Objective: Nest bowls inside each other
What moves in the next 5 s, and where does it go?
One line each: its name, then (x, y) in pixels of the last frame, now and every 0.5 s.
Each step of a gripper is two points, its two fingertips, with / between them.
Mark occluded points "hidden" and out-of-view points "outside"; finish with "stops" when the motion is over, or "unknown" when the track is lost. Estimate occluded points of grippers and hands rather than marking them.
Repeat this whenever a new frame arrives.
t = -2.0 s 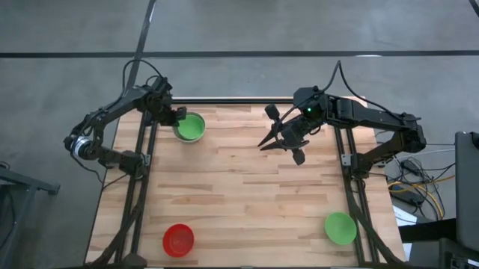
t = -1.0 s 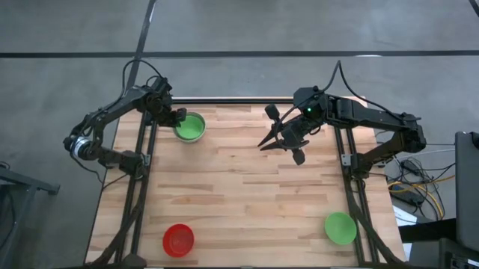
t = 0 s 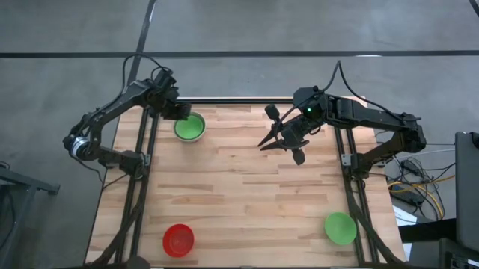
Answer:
robot's left gripper: (182, 118)/(187, 118) (187, 112)/(192, 112) (192, 107)/(196, 109) (194, 109)/(198, 112) (198, 113)/(201, 118) (196, 117)/(198, 123) (184, 127)/(185, 134) (170, 147)/(169, 153) (162, 166)/(160, 172) (174, 160)/(170, 167) (182, 166)/(177, 173)

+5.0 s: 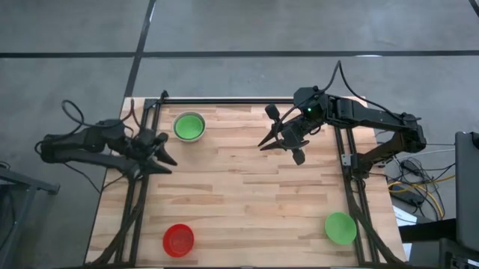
robot's left gripper: (182, 166)/(177, 173) (177, 171)/(171, 178) (175, 175)/(168, 183) (155, 193)/(145, 200) (163, 195)/(154, 201) (165, 196)/(158, 202) (165, 186)/(159, 193) (163, 192)/(159, 199) (167, 196)/(164, 204) (172, 205)/(171, 213) (176, 208)/(177, 216)

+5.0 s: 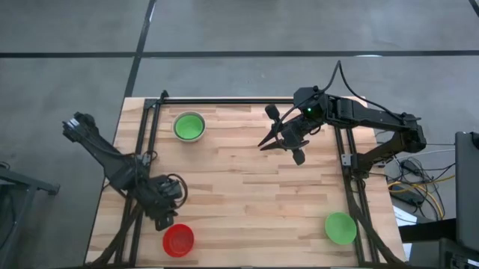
robot's left gripper: (176, 208)/(177, 216) (175, 211)/(176, 219) (174, 218)/(176, 226) (171, 218)/(173, 225) (170, 227)/(172, 234) (174, 228)/(177, 234) (170, 226)/(173, 232) (169, 225)/(172, 232) (172, 227)/(174, 234) stops

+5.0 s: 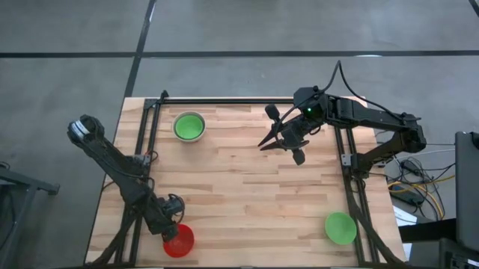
red bowl: (178, 240) (178, 241) (180, 239) (181, 237) (186, 230) (190, 224) (192, 216) (190, 209) (182, 197) (172, 183) (165, 170)
robot's left gripper: (174, 230)/(176, 236) (174, 230)/(176, 234) (176, 233)/(176, 233) (176, 230)/(176, 230) (180, 222)/(180, 222) (183, 214)/(183, 214) (186, 205)/(186, 205) (185, 198)/(185, 198) (178, 189)/(178, 189) (169, 178)/(169, 178) (158, 165)/(158, 166)

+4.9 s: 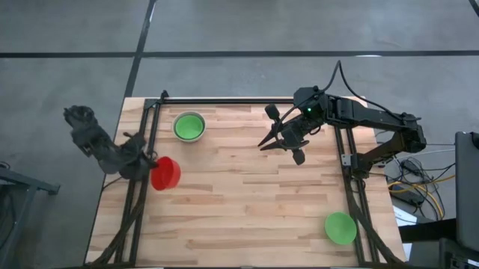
red bowl: (165, 173) (164, 163) (166, 158) (167, 154) (172, 157) (178, 160) (187, 158) (196, 147) (197, 137) (190, 128) (185, 124)
robot's left gripper: (161, 168)/(161, 168) (158, 159)/(158, 159) (159, 156)/(159, 156) (160, 152)/(160, 152) (165, 149)/(165, 149) (173, 152)/(173, 152) (186, 149)/(186, 150) (193, 135)/(193, 135) (188, 126)/(188, 126) (180, 123)/(180, 123) (173, 122)/(173, 122)

